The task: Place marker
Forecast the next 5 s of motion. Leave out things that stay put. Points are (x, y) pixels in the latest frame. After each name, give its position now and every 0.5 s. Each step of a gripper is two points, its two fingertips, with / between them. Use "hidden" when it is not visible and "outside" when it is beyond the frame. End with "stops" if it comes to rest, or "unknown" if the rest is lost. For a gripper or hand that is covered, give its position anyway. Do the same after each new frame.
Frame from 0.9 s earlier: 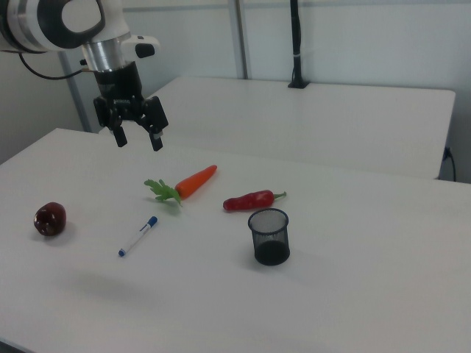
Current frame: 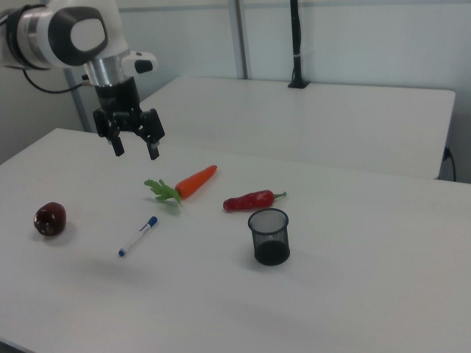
blue and white marker: (138, 236) (138, 236) (138, 236) (138, 236) (139, 236) (139, 237) (139, 237) (133, 217) (132, 199) (179, 188) (222, 179)
gripper: (155, 159)/(123, 156) (145, 191)/(116, 188) (151, 216)/(125, 211) (152, 228)/(137, 225) (152, 230)/(142, 228) (151, 231)/(143, 230) (150, 233)/(145, 232) (150, 228)/(145, 227) (138, 192)/(133, 191) (180, 179)/(175, 178) (244, 166)/(238, 165)

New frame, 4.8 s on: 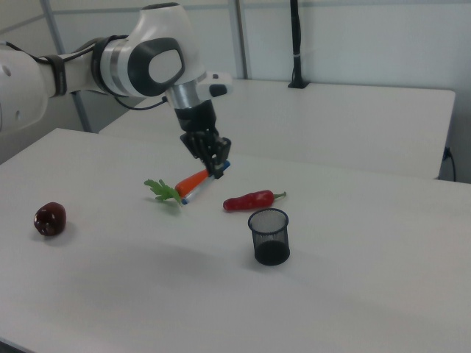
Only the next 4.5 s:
blue and white marker: (206, 182) (245, 175) (279, 172) (277, 199) (274, 214) (270, 228) stops
gripper: (219, 178)/(214, 176) (270, 154)/(264, 152) (291, 161)/(286, 160) (289, 190)/(283, 188) (288, 192)/(282, 191) (295, 192)/(272, 186) (279, 182)/(251, 176) (208, 172)/(181, 169) (150, 155)/(120, 151) (153, 155)/(120, 150)

